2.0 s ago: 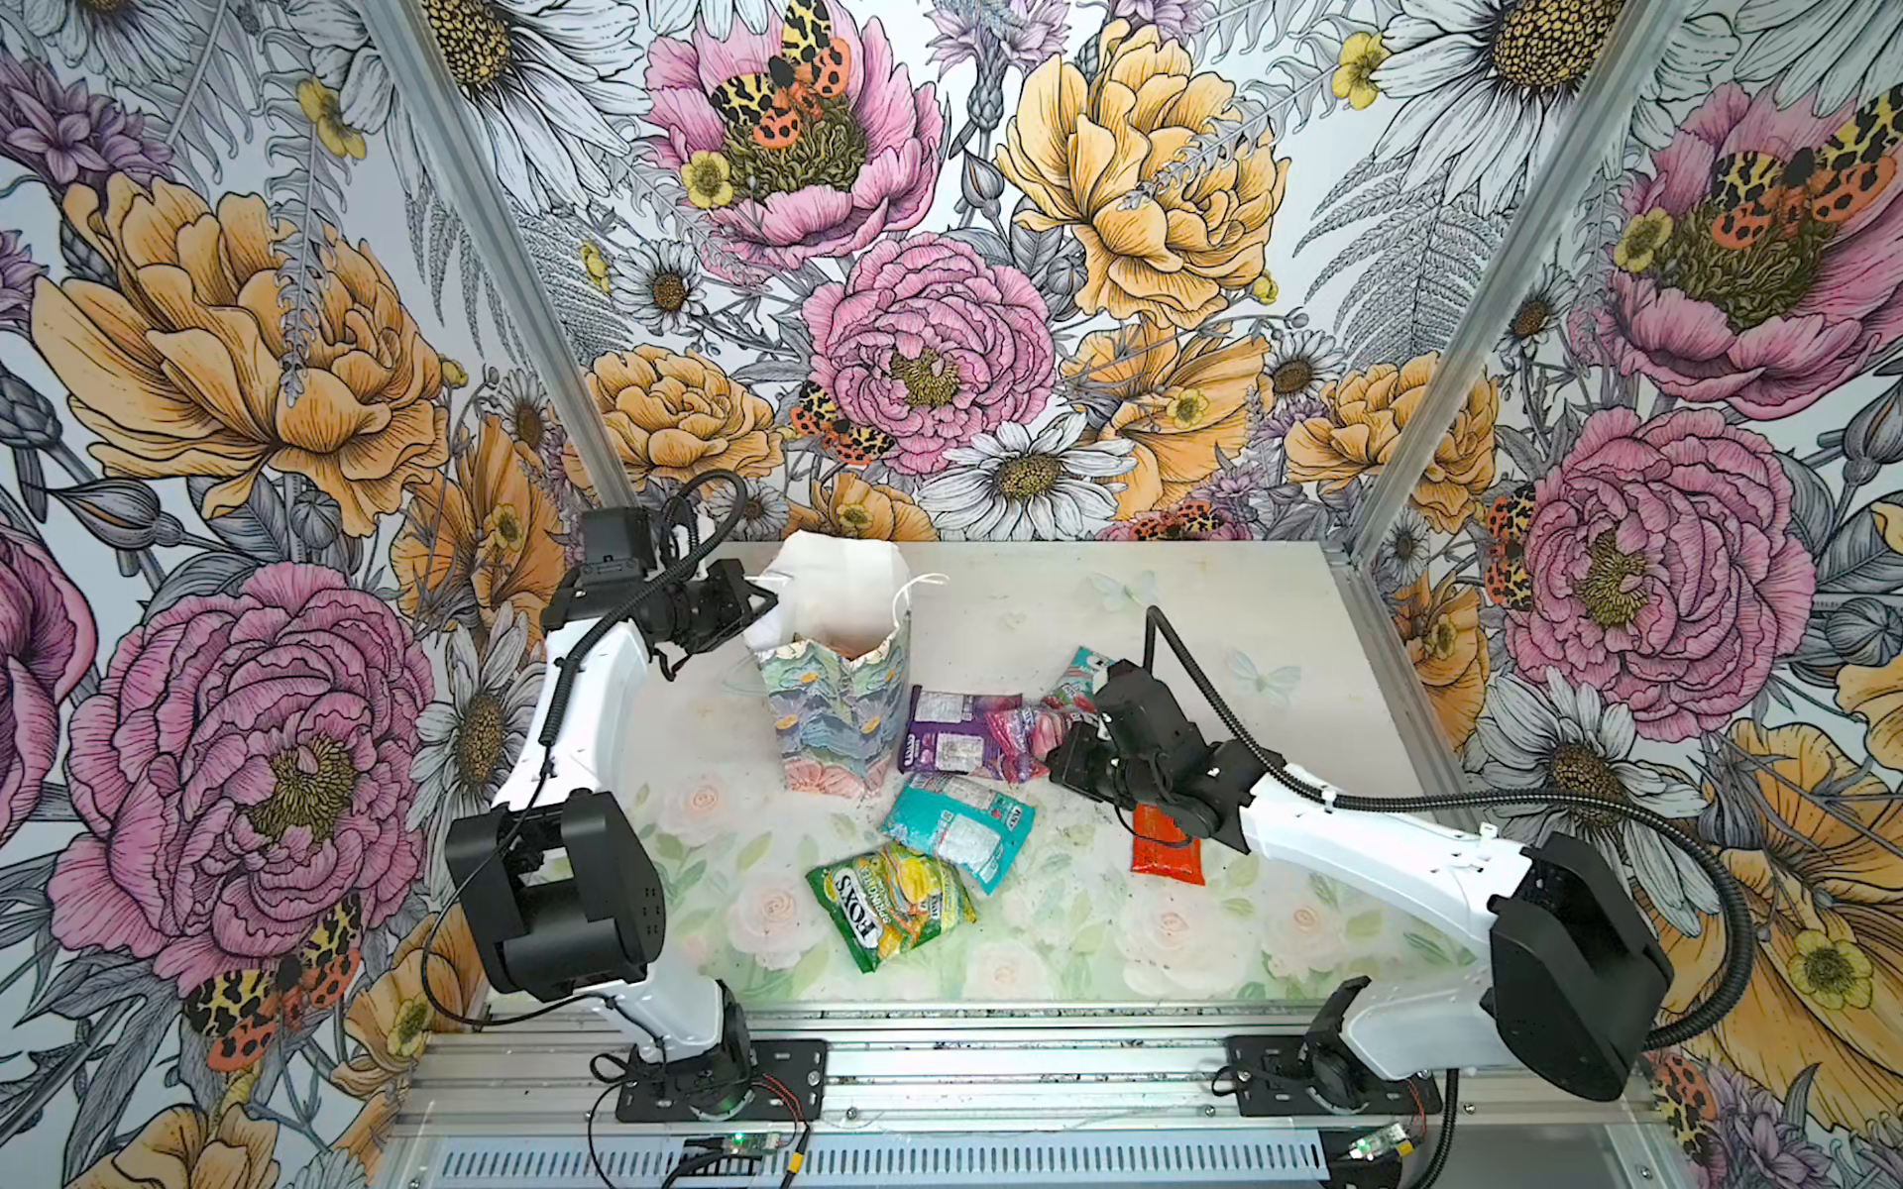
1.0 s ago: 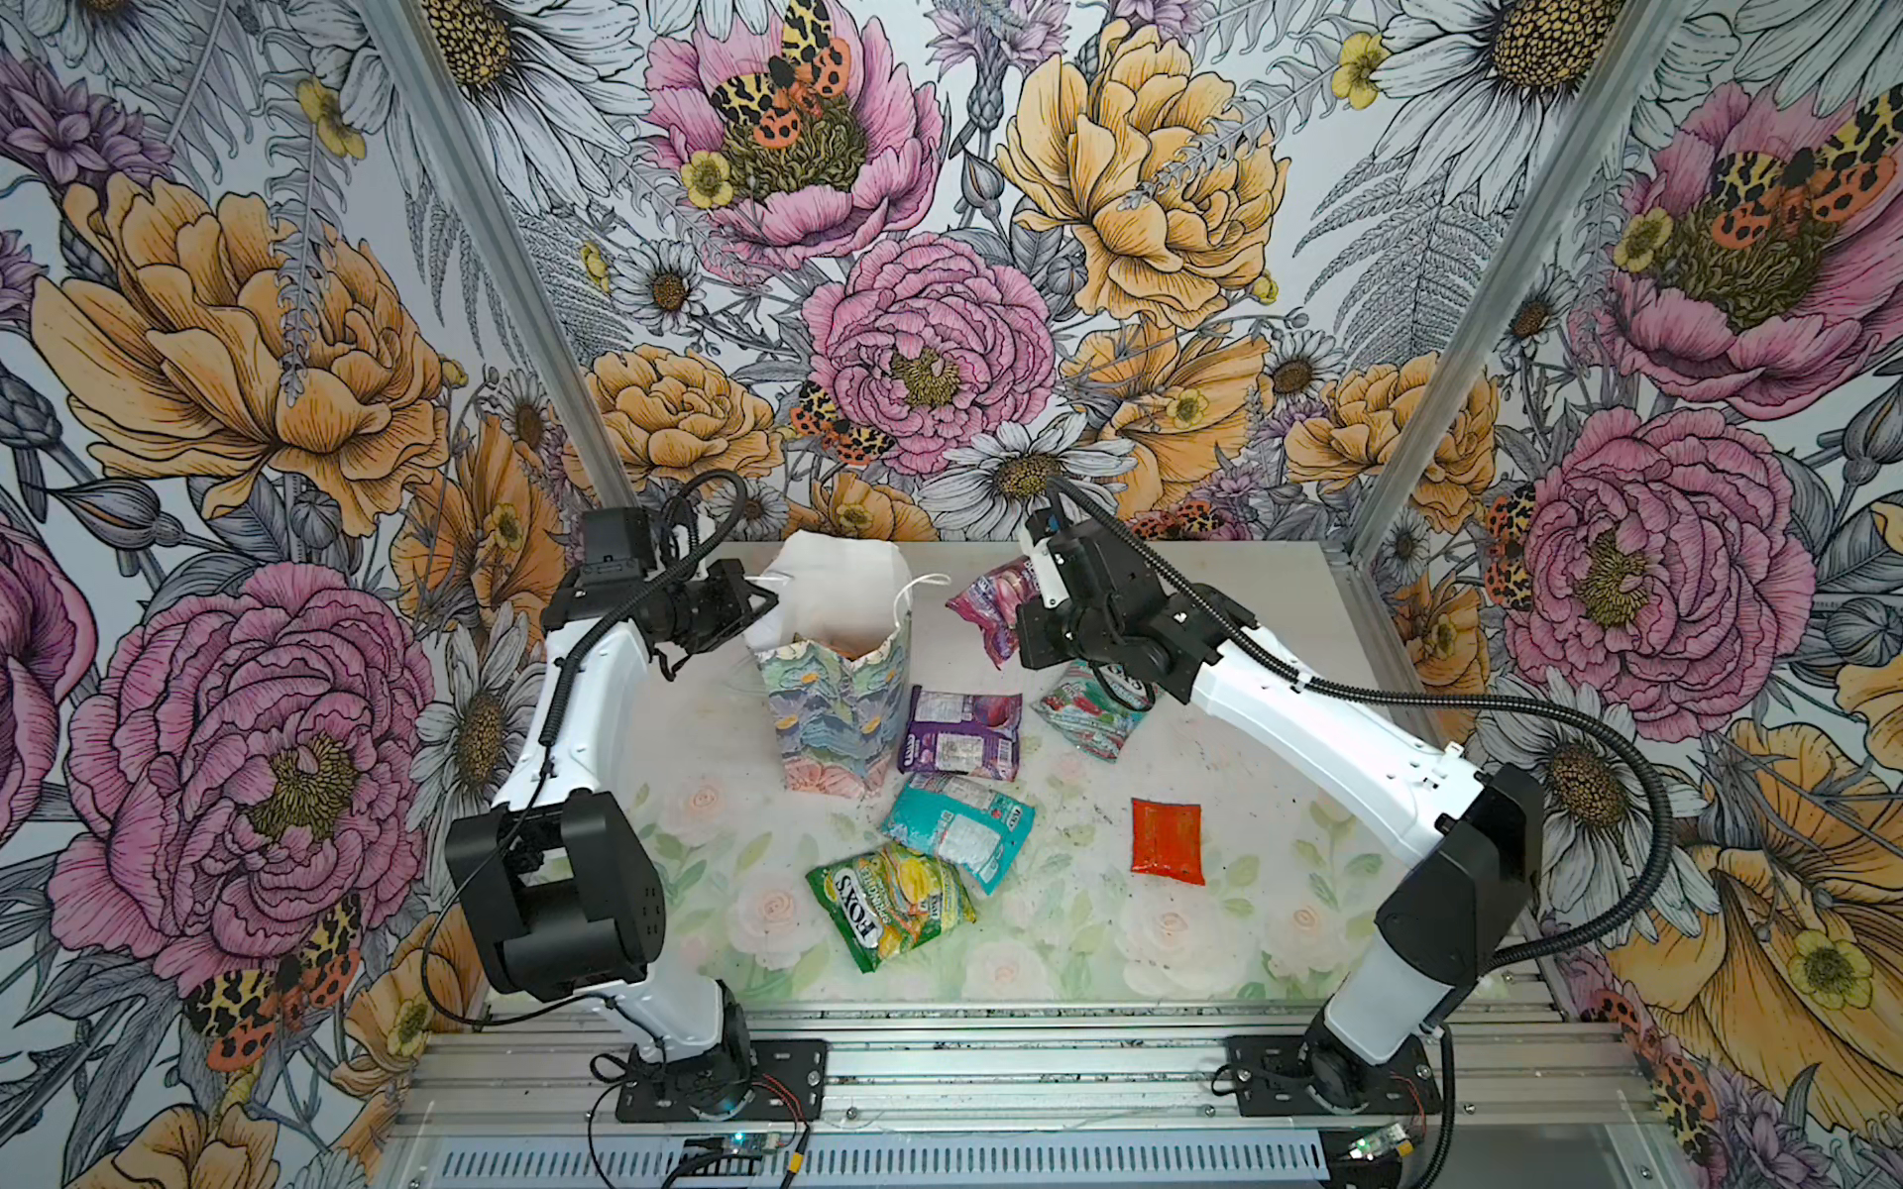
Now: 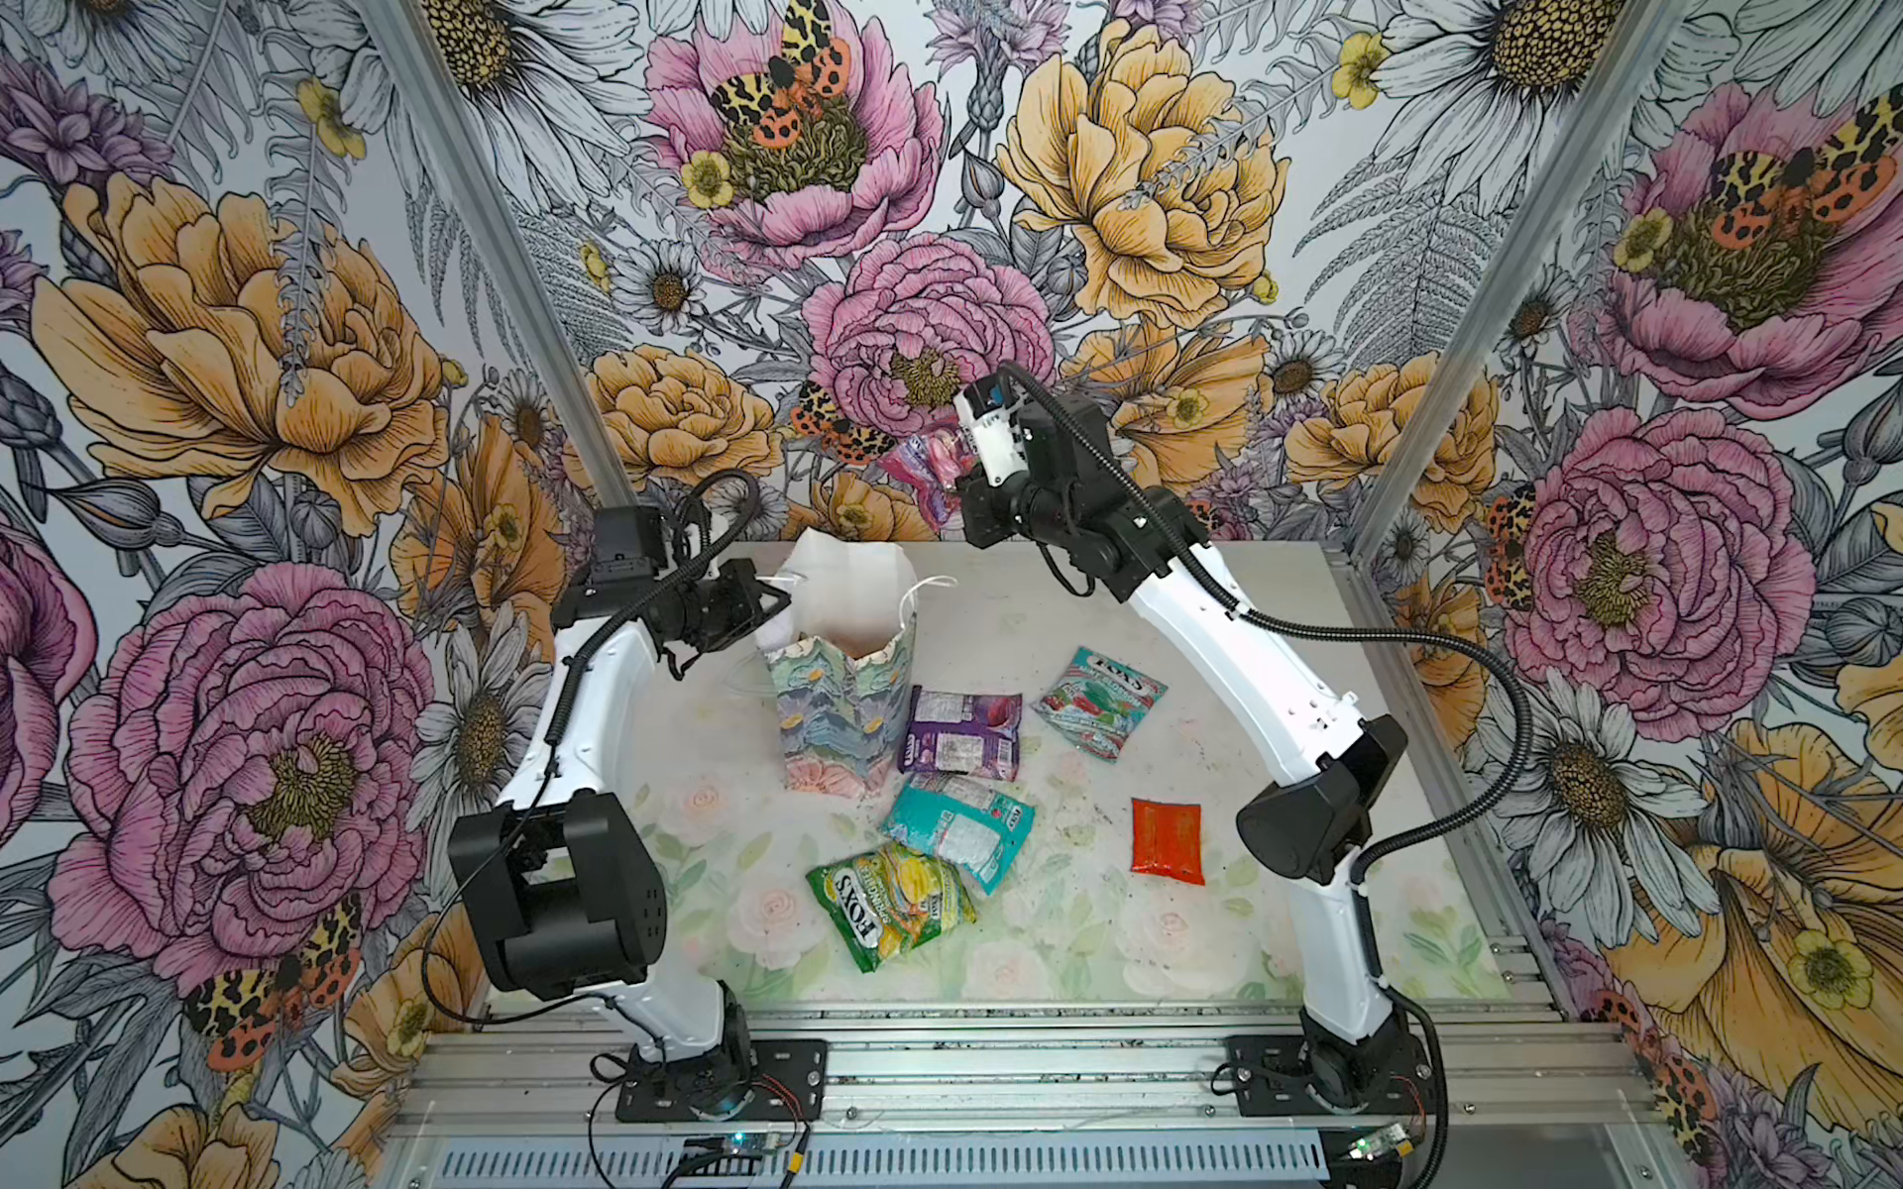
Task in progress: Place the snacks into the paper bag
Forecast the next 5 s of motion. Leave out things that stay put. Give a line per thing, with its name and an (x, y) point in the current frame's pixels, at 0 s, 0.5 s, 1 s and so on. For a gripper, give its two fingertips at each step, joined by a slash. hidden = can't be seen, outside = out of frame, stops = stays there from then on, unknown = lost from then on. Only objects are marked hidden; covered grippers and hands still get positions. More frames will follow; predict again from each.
pink snack packet: (931, 470) (861, 531) (854, 582) (848, 624) (845, 644) (853, 664) stops
robot's right gripper: (958, 483)/(960, 482) (895, 536)/(896, 535) (888, 584)/(889, 583) (878, 623)/(879, 621) (868, 646)/(869, 644) (858, 652)/(874, 627) (840, 585)/(874, 549) (924, 550)/(991, 519) (1060, 618)/(1127, 619) (1127, 699)/(1177, 728) (1123, 709)/(1156, 740)

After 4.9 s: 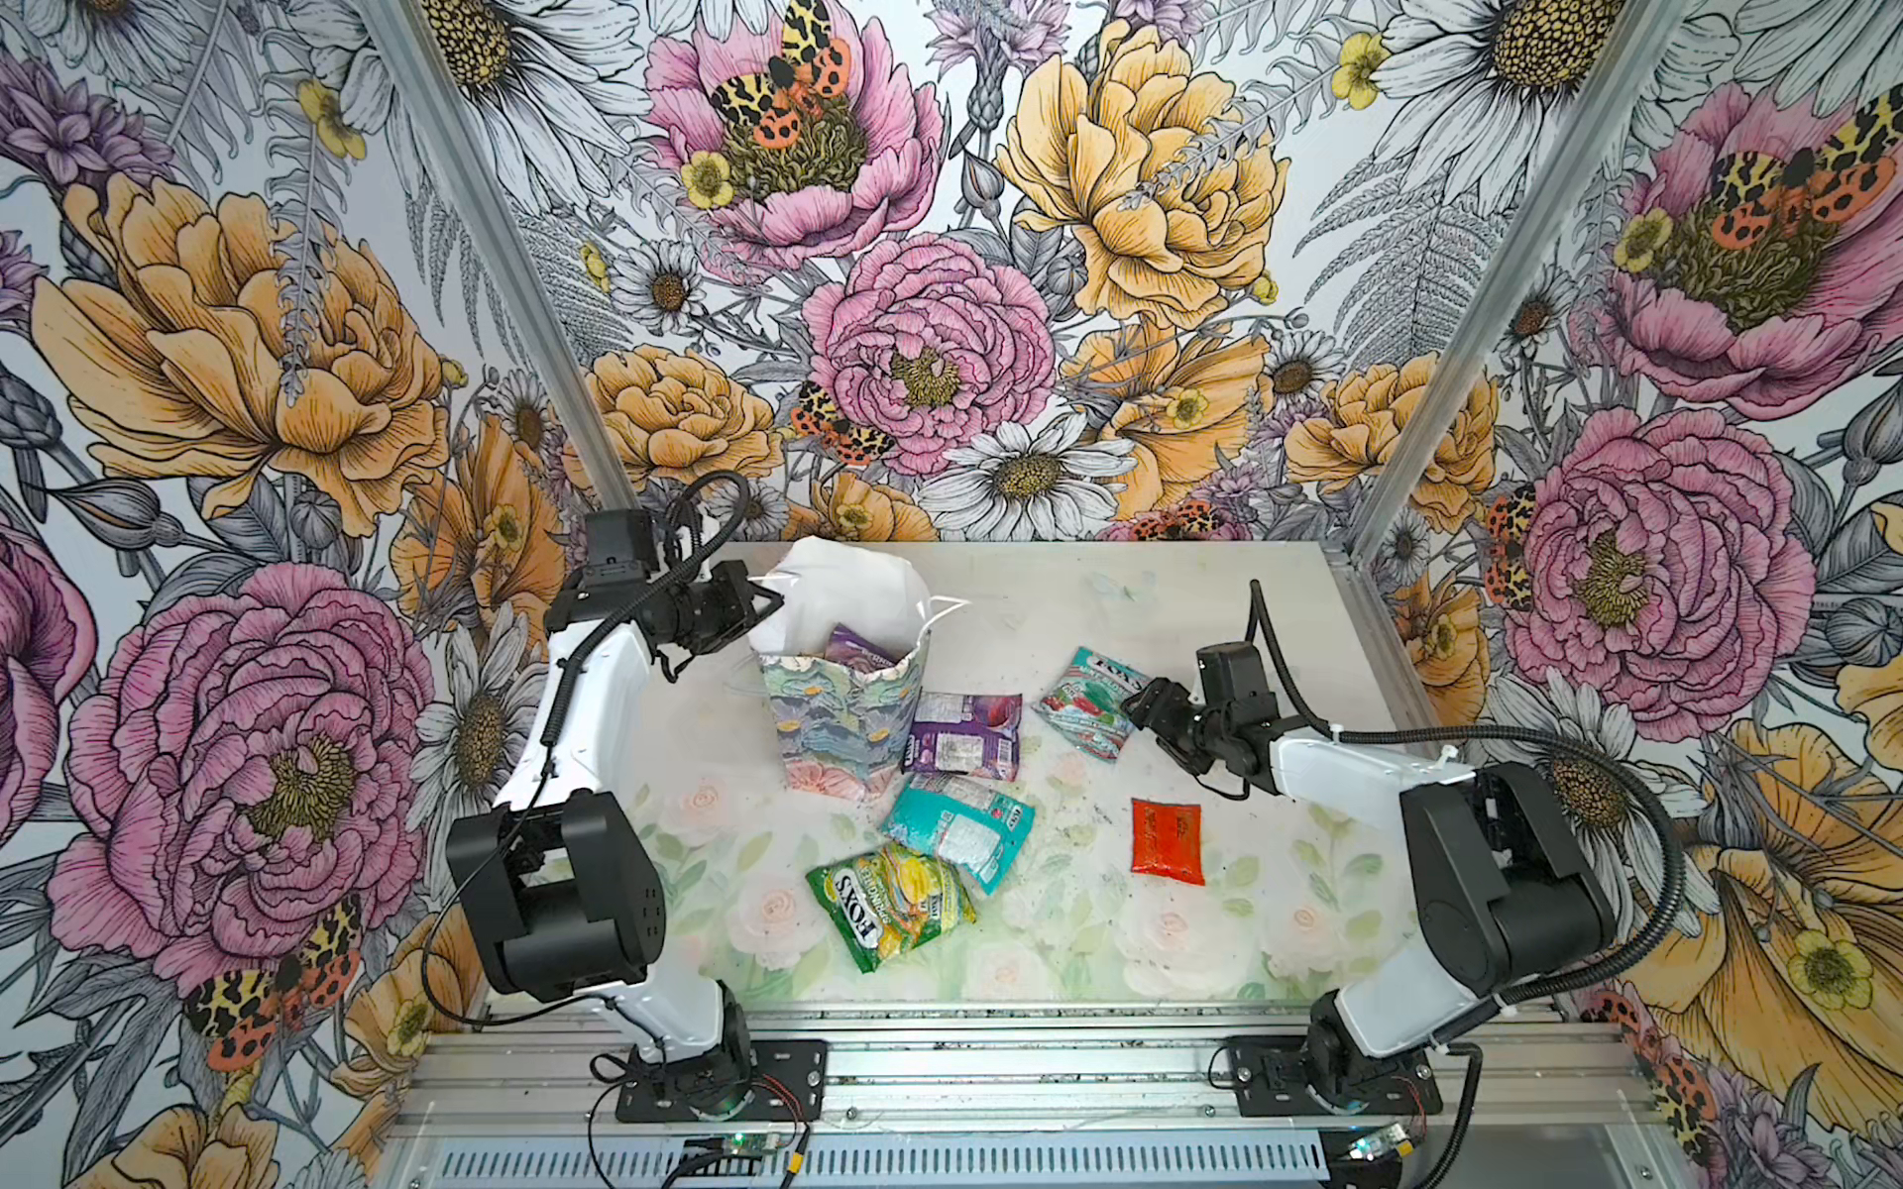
teal and red candy packet: (1094, 702) (1090, 700) (1085, 697) (1085, 690) (1088, 669) (1053, 607) (998, 533) (942, 467) (886, 517) (852, 554) (837, 583)
robot's right gripper: (1124, 706)/(1158, 736) (1116, 707)/(1143, 733) (1108, 709)/(1114, 716) (1110, 699)/(1113, 701) (1105, 657)/(1109, 659) (1082, 590)/(1085, 591) (1046, 471)/(1050, 472) (946, 450)/(949, 451) (871, 507)/(875, 507) (864, 536)/(868, 536) (853, 556)/(857, 555)

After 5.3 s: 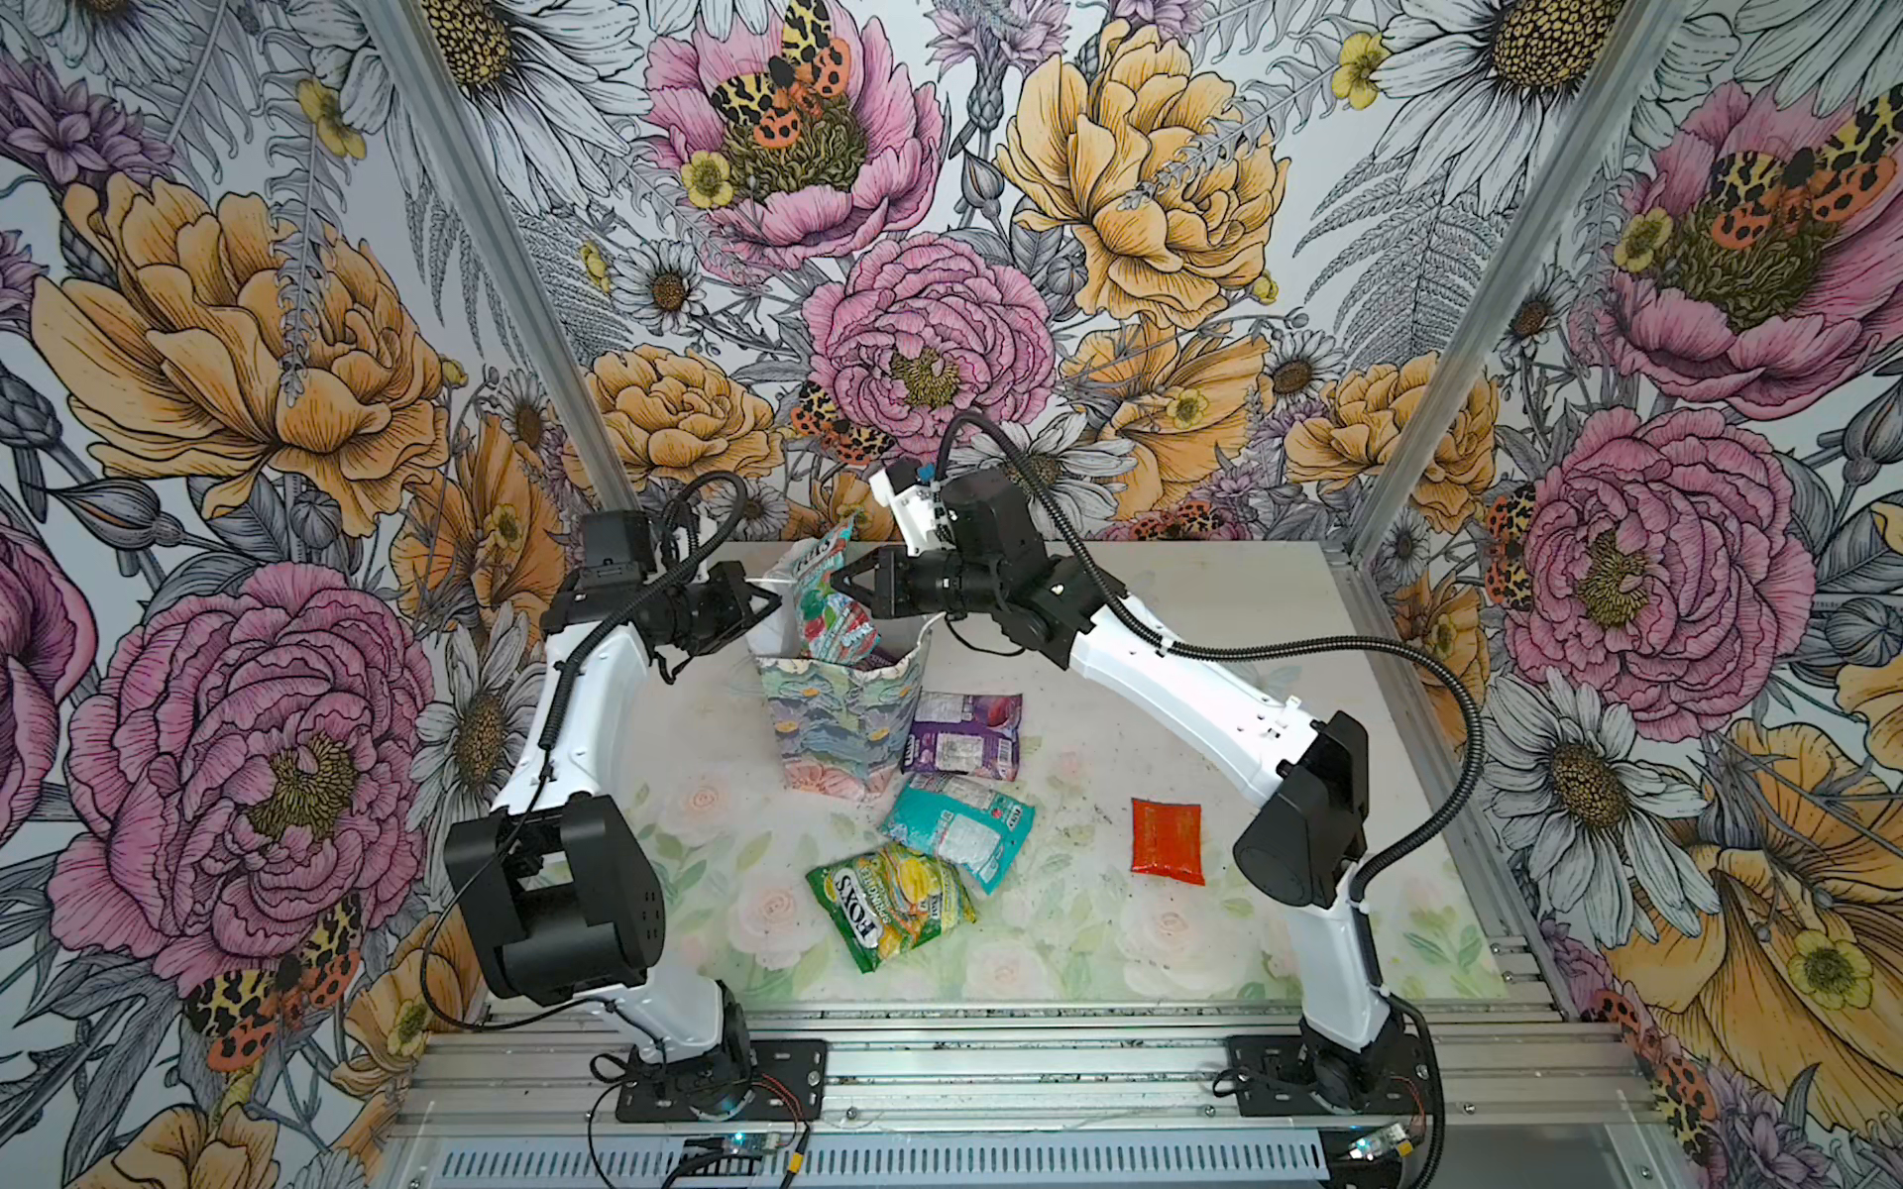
teal and red candy packet: (830, 597) (839, 641) (849, 660) stops
turquoise snack pouch: (960, 829) (960, 829) (960, 829) (960, 829) (960, 829) (960, 829) (958, 829) (951, 825) (947, 799) (964, 747) (1011, 669)
robot's right gripper: (837, 577)/(840, 577) (826, 583)/(850, 583) (846, 543)/(907, 537) (983, 636)/(1045, 636) (1031, 793)/(1083, 814) (1009, 817)/(1049, 845) (990, 821)/(1023, 849) (976, 815)/(992, 831) (969, 795)/(972, 797) (965, 730)/(969, 731) (1039, 651)/(1043, 651)

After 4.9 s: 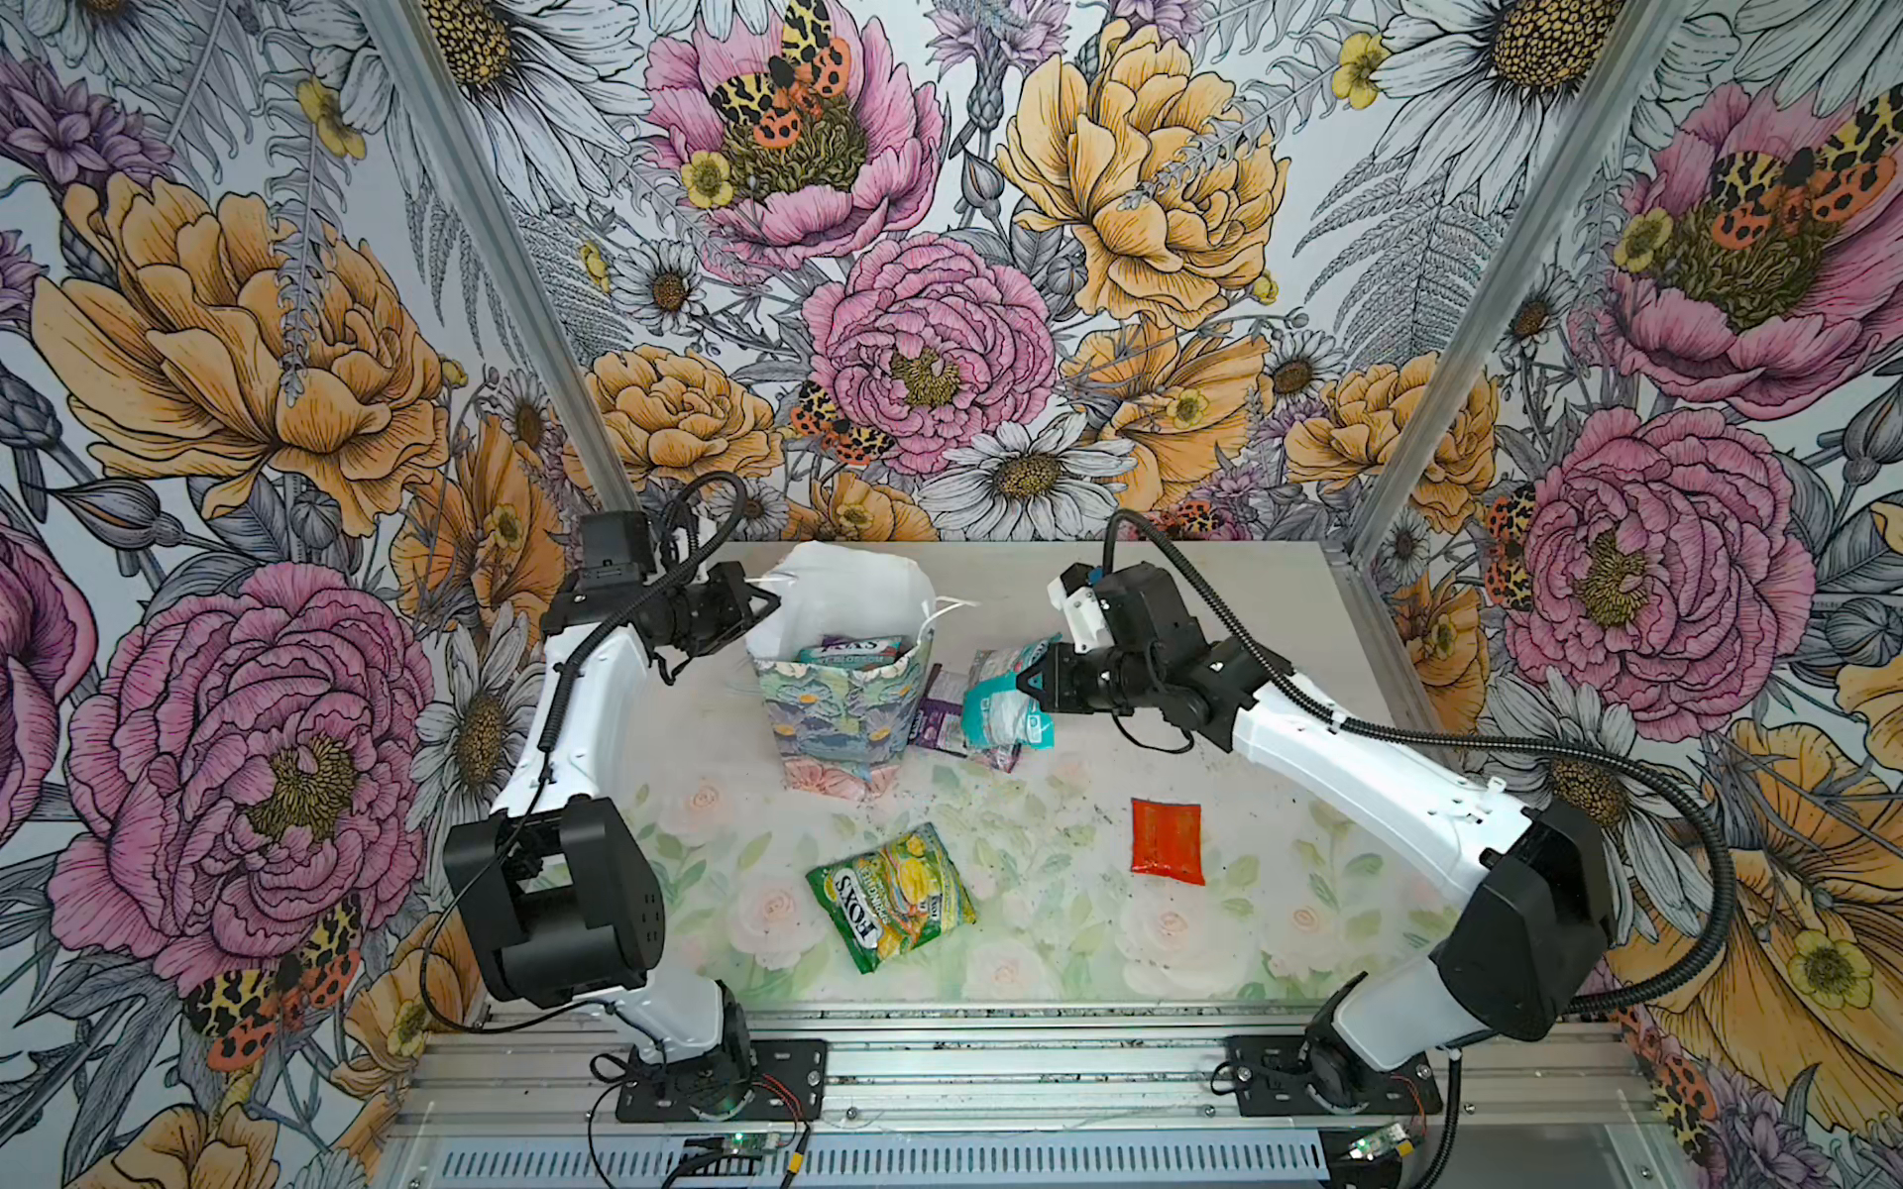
turquoise snack pouch: (1008, 702) (1020, 578) (1004, 490) (930, 491) (877, 556) (870, 590) (862, 625) (856, 649) stops
robot's right gripper: (1021, 681)/(1024, 681) (1052, 537)/(1056, 537) (1017, 468)/(1021, 468) (931, 470)/(935, 469) (882, 526)/(885, 525) (869, 552)/(872, 551) (861, 589)/(865, 589) (847, 572)/(894, 561) (904, 510)/(965, 494) (991, 577)/(1060, 564) (1033, 703)/(1094, 698)

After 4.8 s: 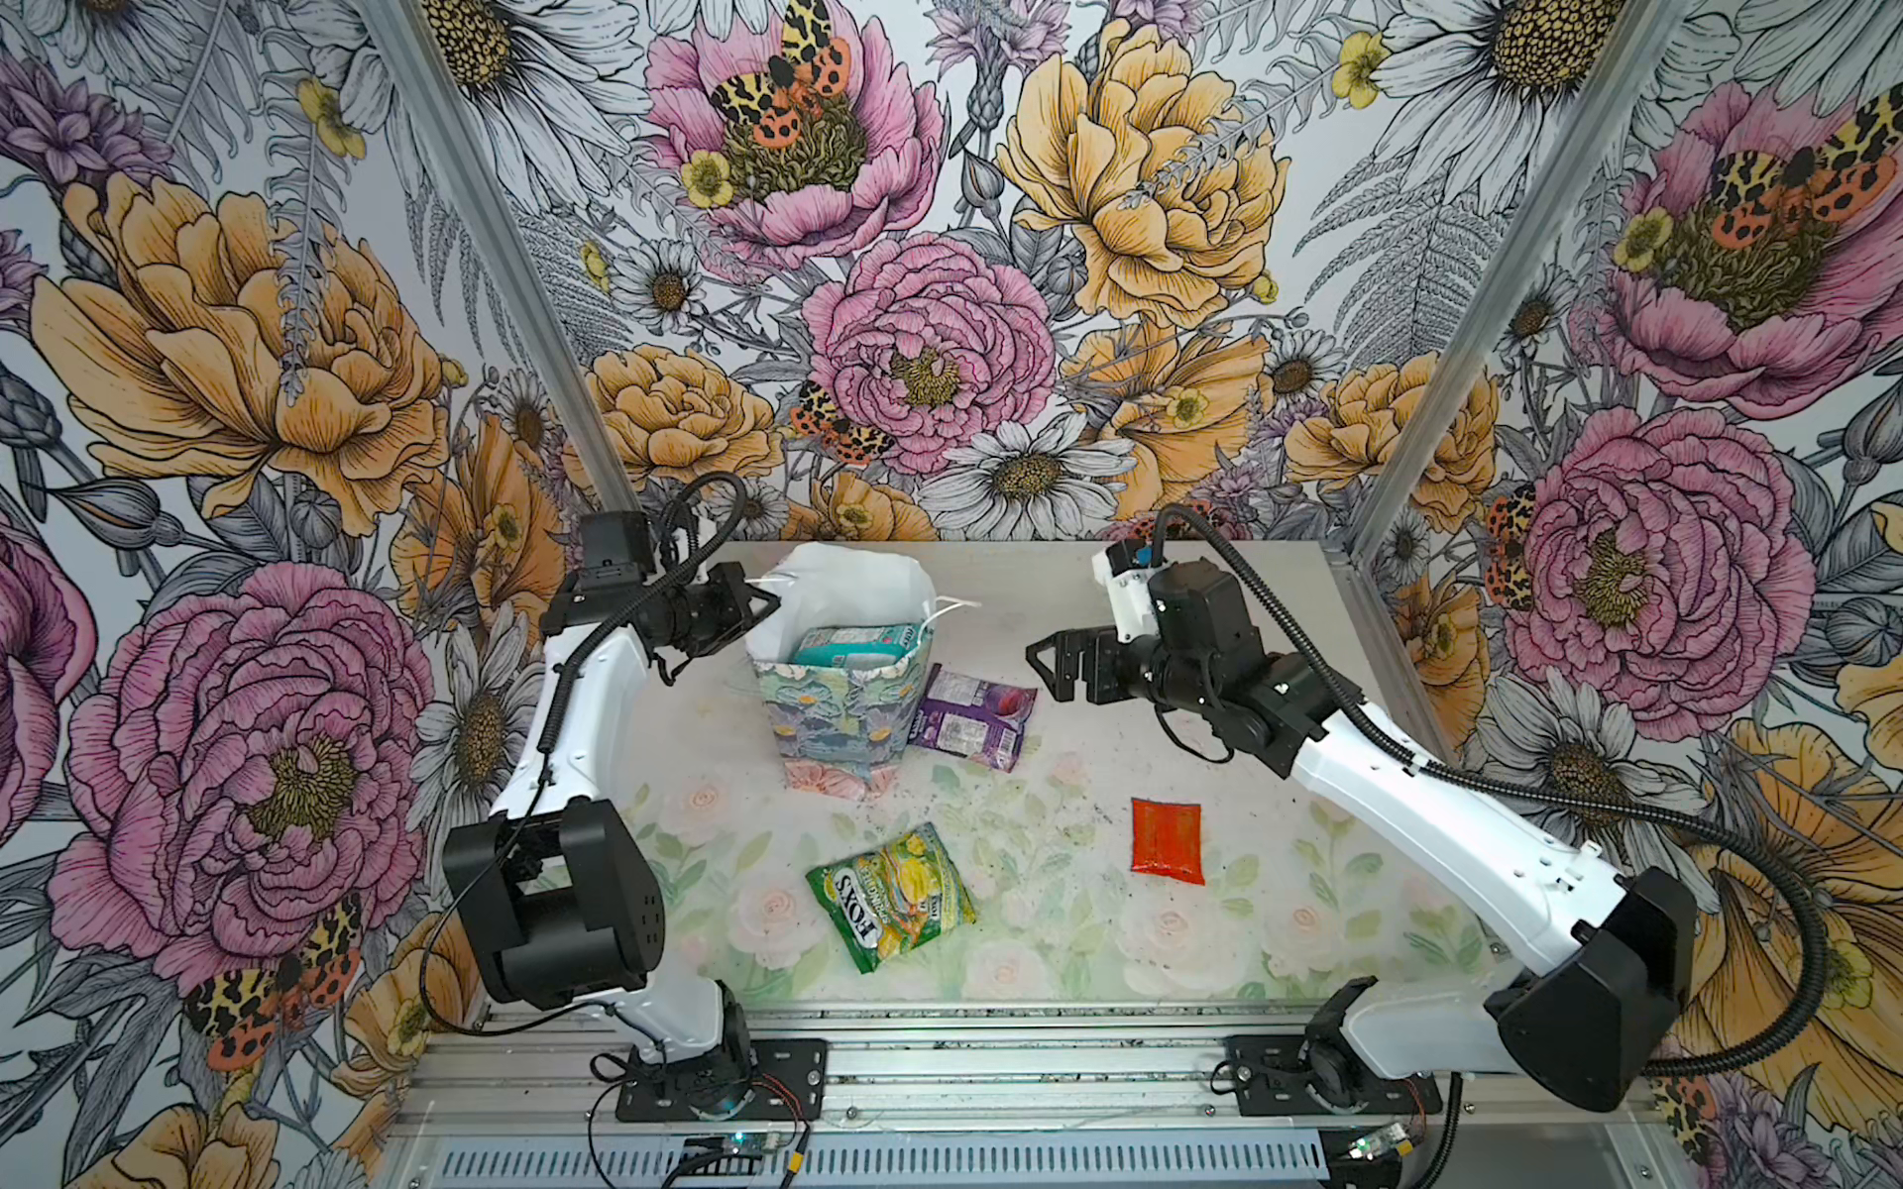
green and yellow candy packet: (889, 898) (889, 898) (889, 898) (888, 898) (885, 898) (910, 865) (959, 808) (1016, 715) (1042, 582) (994, 465) (902, 518)
robot's right gripper: (1029, 653)/(1098, 643) (979, 798)/(1029, 792) (935, 866)/(968, 859) (925, 875)/(955, 869) (926, 875)/(936, 873) (938, 845)/(943, 844) (994, 779)/(999, 779) (1054, 717)/(1059, 717) (1084, 559)/(1090, 559) (1049, 446)/(1055, 444) (936, 497)/(940, 494)

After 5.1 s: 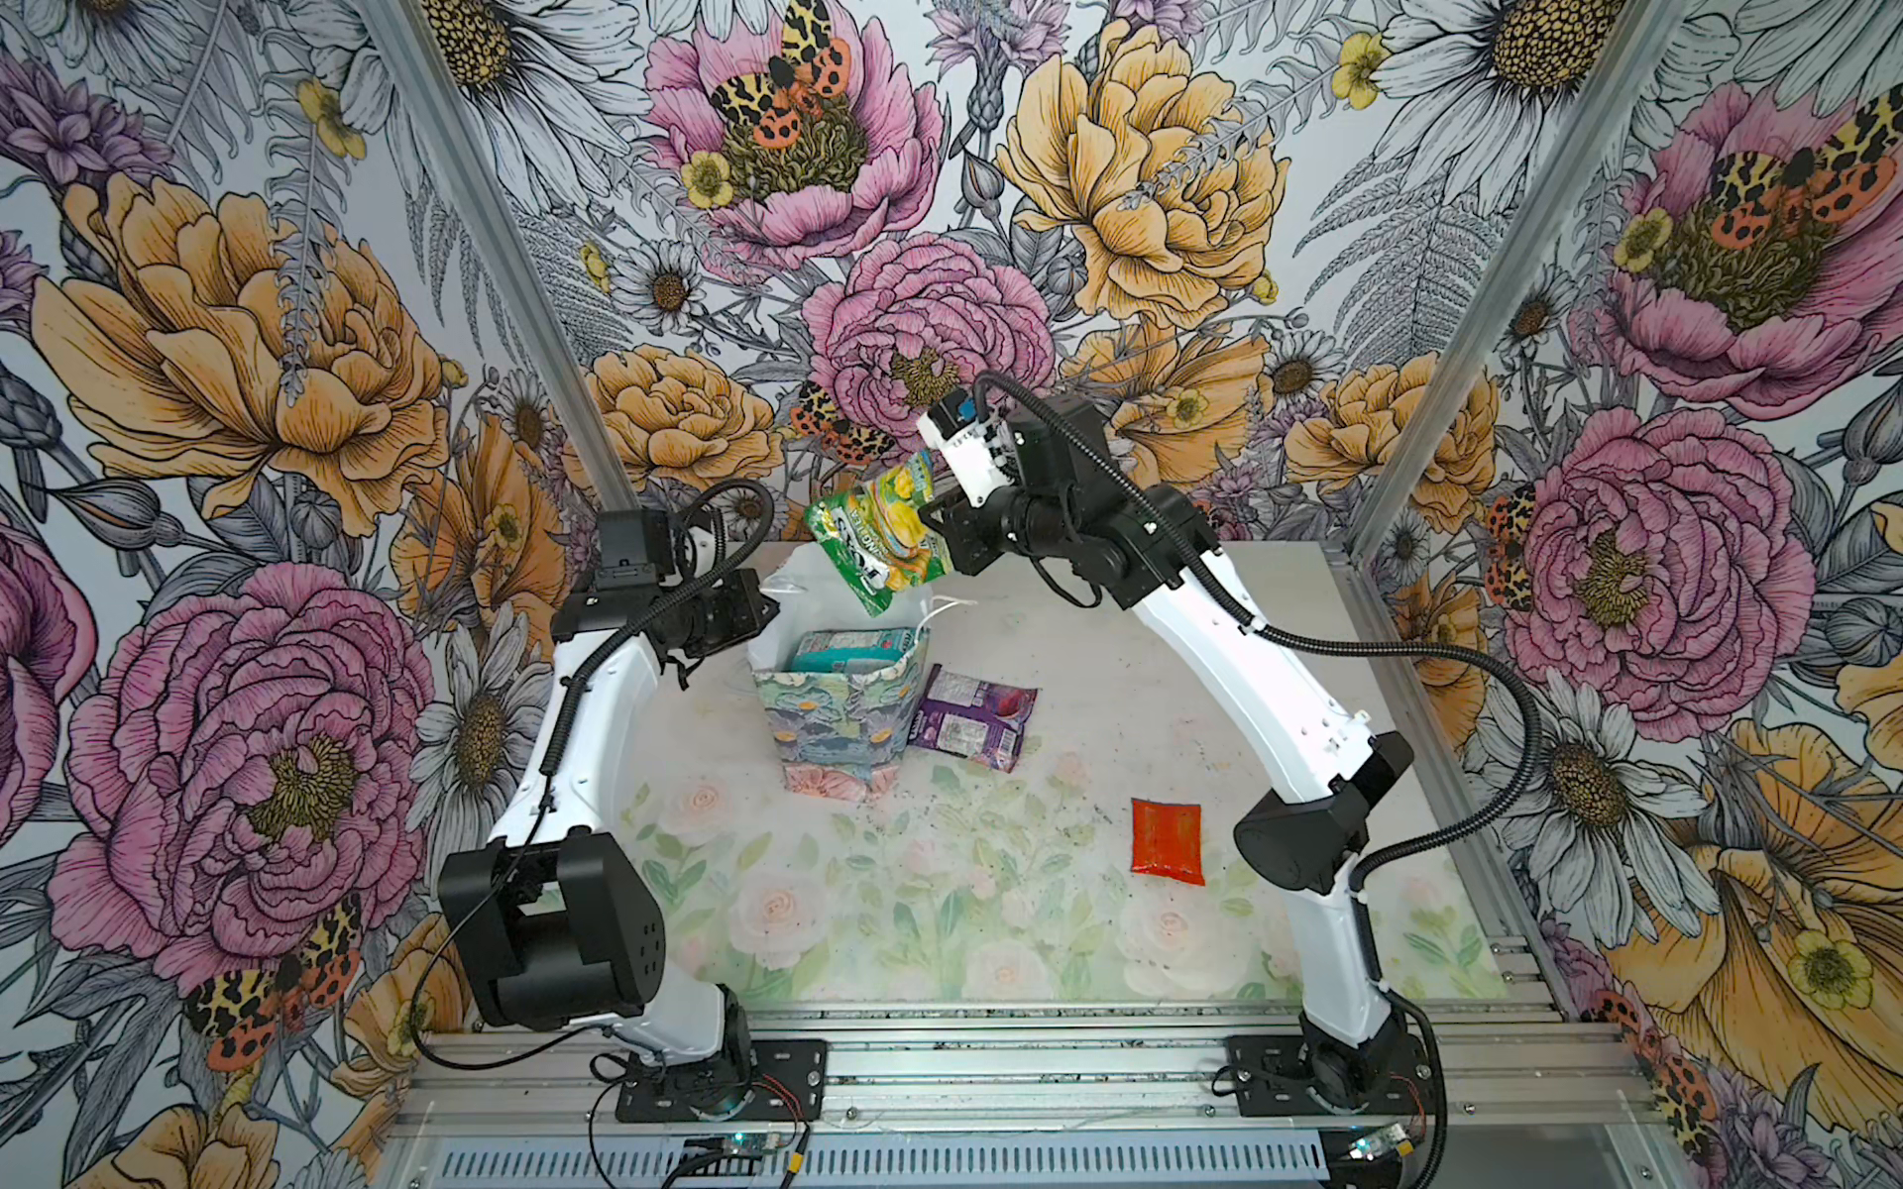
green and yellow candy packet: (883, 535) (865, 574) (880, 594) (870, 610) (850, 625) (848, 651) stops
robot's right gripper: (927, 510)/(932, 507) (903, 550)/(907, 546) (918, 569)/(923, 565) (907, 591)/(912, 587) (880, 599)/(884, 595) (838, 581)/(897, 534) (869, 507)/(944, 467) (995, 563)/(1070, 543) (1066, 663)/(1129, 664) (1045, 694)/(1086, 706) (1032, 715)/(1064, 729)

